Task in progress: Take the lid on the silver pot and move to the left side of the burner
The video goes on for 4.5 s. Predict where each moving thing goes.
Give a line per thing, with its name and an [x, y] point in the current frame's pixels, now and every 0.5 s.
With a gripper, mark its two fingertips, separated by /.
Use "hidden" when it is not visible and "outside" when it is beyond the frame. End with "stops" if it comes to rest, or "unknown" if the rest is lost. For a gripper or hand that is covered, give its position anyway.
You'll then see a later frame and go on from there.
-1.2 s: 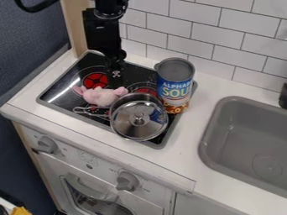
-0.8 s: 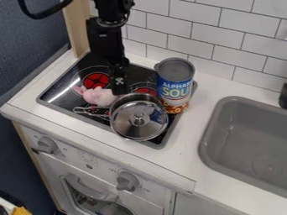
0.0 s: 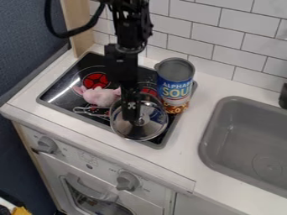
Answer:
silver pot lid: [139, 121] [140, 121] [141, 119] [141, 112] [140, 105] [120, 76] [100, 47] [93, 55] [96, 66] [96, 69]
black robot gripper: [132, 120]/[136, 100] [133, 128]/[137, 110] [134, 123]/[137, 112] [133, 116]/[136, 107] [132, 110]/[135, 101] [113, 80]/[116, 73] [93, 51]/[97, 44] [88, 58]/[92, 51] [91, 70]/[94, 63] [91, 73]/[96, 62]

